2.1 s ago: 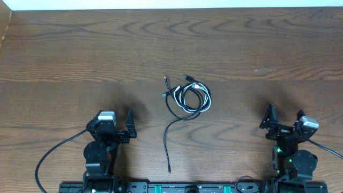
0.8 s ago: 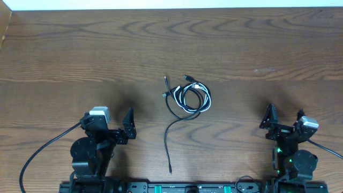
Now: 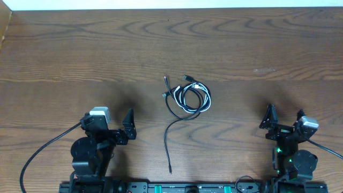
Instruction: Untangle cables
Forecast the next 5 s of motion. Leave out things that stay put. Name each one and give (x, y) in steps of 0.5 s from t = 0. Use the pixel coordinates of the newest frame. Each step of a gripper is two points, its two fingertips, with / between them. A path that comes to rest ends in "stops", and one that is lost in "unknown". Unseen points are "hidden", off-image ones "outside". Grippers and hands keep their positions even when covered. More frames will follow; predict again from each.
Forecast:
white cable: (193, 98) (193, 98) (193, 98) (193, 98) (193, 98) (193, 98) (192, 99) (184, 96) (181, 93) stops
thick black cable: (188, 109) (188, 109) (188, 109) (188, 109) (188, 109) (188, 109) (186, 110) (179, 107) stops
thin black cable: (183, 101) (183, 101) (183, 101) (183, 101) (183, 101) (183, 101) (182, 101) (175, 96) (172, 92) stops
robot's left gripper: (104, 109)/(132, 110) (105, 111)/(132, 112) (108, 106)/(135, 105) (122, 88)/(148, 89) (148, 92)/(173, 97) (157, 94)/(181, 95) (168, 97)/(179, 97) (171, 95)/(172, 94) (166, 83)/(167, 83) (160, 90)/(176, 85) (166, 98)/(174, 97)
robot's right gripper: (271, 105)/(298, 111) (271, 105)/(298, 111) (271, 105)/(298, 111) (271, 105)/(298, 111) (271, 105)/(298, 111) (271, 105)/(298, 111) (271, 105)/(298, 111) (271, 105)/(298, 111) (270, 105)/(297, 110) (255, 108)/(269, 110) (248, 106)/(264, 110)

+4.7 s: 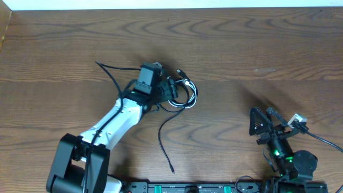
white cable: (181, 93) (182, 95) (185, 98) (190, 102) (196, 106) (197, 104) (190, 95) (184, 86) (189, 87) (187, 89) (186, 89)
thick black cable: (177, 105) (177, 106) (179, 108) (182, 111) (187, 114) (188, 113) (183, 106) (180, 99) (184, 100) stops
thin black cable: (172, 93) (174, 93) (177, 95) (183, 97) (190, 101) (190, 100) (182, 91) (174, 82) stops
robot's left gripper: (161, 92)/(178, 88) (168, 98)/(172, 97) (170, 96)/(171, 96) (179, 100)/(180, 100) (189, 101)/(190, 101) (184, 97)/(185, 98) (180, 92)/(181, 92) (168, 76)/(168, 76) (174, 82)/(175, 81) stops
robot's right gripper: (252, 109)/(266, 110) (241, 98)/(257, 103) (208, 96)/(219, 96) (204, 96)/(217, 97) (202, 99)/(214, 98) (205, 99)/(206, 99) (199, 98)/(200, 97) (207, 101)/(207, 101) (211, 99)/(218, 97) (213, 97)/(225, 96) (210, 97)/(223, 97)

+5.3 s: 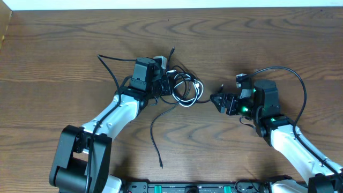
white cable: (186, 89) (187, 88) (188, 86) (192, 84) (200, 83) (204, 84) (206, 85) (182, 90) (182, 91) (185, 92) (187, 95)
thick black cable: (183, 101) (184, 100) (185, 99) (191, 96) (199, 96) (203, 97) (206, 99) (193, 96) (192, 95) (195, 97) (197, 98)
thin black cable: (175, 83) (175, 82) (174, 81) (178, 79) (186, 78) (190, 79) (190, 78) (166, 87) (165, 88) (169, 91) (172, 94)
robot's left gripper: (174, 82)/(175, 82) (174, 81)/(175, 81) (174, 80)/(175, 80) (177, 78)/(178, 78) (187, 77)/(187, 77) (195, 77)/(195, 77) (196, 74)/(197, 74) (168, 76)/(169, 76) (164, 79)/(165, 79) (173, 85)/(175, 84) (157, 97)/(170, 95)
robot's right gripper: (211, 97)/(224, 97) (214, 95)/(229, 97) (225, 93)/(243, 100) (217, 97)/(226, 102) (215, 92)/(222, 99) (214, 86)/(218, 91) (221, 91)/(221, 91) (255, 88)/(255, 88) (250, 84)/(250, 84) (217, 89)/(223, 92) (202, 99)/(212, 104)

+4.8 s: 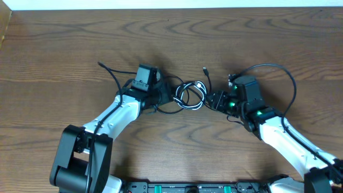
white cable: (188, 94) (187, 95) (188, 95) (189, 95) (192, 95) (207, 94) (209, 96) (208, 100) (207, 104) stops
thick black cable: (197, 98) (197, 98) (197, 98) (197, 98) (200, 97) (216, 96) (219, 98) (218, 101) (217, 104) stops
thin black cable: (172, 94) (172, 94) (172, 95) (173, 95) (175, 95) (185, 96) (186, 95) (184, 95) stops
robot's left gripper: (162, 97)/(173, 94) (161, 97)/(168, 96) (173, 101)/(179, 101) (183, 99)/(184, 99) (183, 96)/(184, 97) (163, 89)/(171, 89) (158, 87)/(173, 88) (151, 84)/(167, 85) (140, 79)/(157, 79) (138, 79)/(155, 79) (137, 81)/(155, 81)
robot's right gripper: (206, 97)/(215, 101) (198, 95)/(208, 103) (200, 94)/(207, 100) (202, 96)/(204, 98) (210, 98)/(210, 98) (228, 86)/(228, 86) (222, 84)/(233, 82) (203, 97)/(216, 98) (193, 104)/(207, 101) (189, 107)/(197, 103) (216, 92)/(234, 90)

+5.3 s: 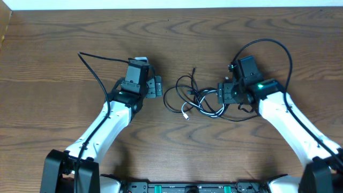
white cable: (207, 105) (207, 104) (206, 102) (205, 100) (204, 97) (203, 95) (205, 98) (210, 106) (212, 109) stops
thick black cable: (217, 105) (217, 104) (217, 102) (214, 99) (212, 96) (211, 94) (211, 95) (209, 99) stops
thin black cable: (182, 94) (181, 93) (181, 93) (179, 92) (178, 92) (177, 92) (181, 103) (195, 126) (202, 133) stops
robot's left gripper: (134, 82)/(158, 81) (134, 84)/(158, 83) (134, 84)/(158, 83) (134, 84)/(158, 83) (134, 84)/(158, 83) (134, 84)/(158, 83) (134, 84)/(158, 83) (134, 84)/(158, 83) (134, 84)/(158, 83) (135, 82)/(160, 82) (148, 92)/(171, 93)
robot's right gripper: (219, 93)/(239, 93) (218, 98)/(236, 97) (222, 95)/(223, 95) (210, 85)/(224, 76) (200, 94)/(223, 102) (208, 91)/(225, 109) (218, 100)/(219, 101) (217, 99)/(227, 93) (209, 86)/(223, 80) (225, 84)/(240, 84) (227, 83)/(242, 84)

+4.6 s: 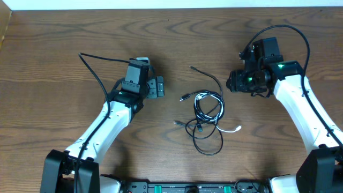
white cable: (212, 109) (212, 109) (212, 109) (212, 108) (210, 107) (203, 107) (196, 107) (191, 104) (190, 103) (190, 103) (190, 95)
thick black cable: (208, 101) (208, 101) (208, 100) (208, 99) (208, 98) (203, 98) (199, 98) (194, 95) (192, 95) (192, 95) (192, 88)
thin black cable: (202, 133) (202, 133) (201, 133) (200, 132) (197, 130) (185, 126) (172, 121) (170, 121) (168, 121) (167, 121) (164, 113)
robot's left gripper: (136, 82)/(160, 82) (156, 96)/(180, 99) (177, 103)/(198, 113) (178, 101)/(183, 103) (177, 90)/(195, 97) (186, 99)/(202, 108) (185, 96)/(186, 97) (182, 87)/(183, 87) (171, 91)/(188, 98) (179, 98)/(181, 99) (174, 81)/(176, 82)
robot's right gripper: (227, 84)/(242, 85) (227, 83)/(242, 84) (228, 81)/(242, 83) (228, 81)/(243, 83) (227, 81)/(243, 83) (227, 81)/(243, 83) (227, 81)/(243, 83) (220, 81)/(234, 83) stops

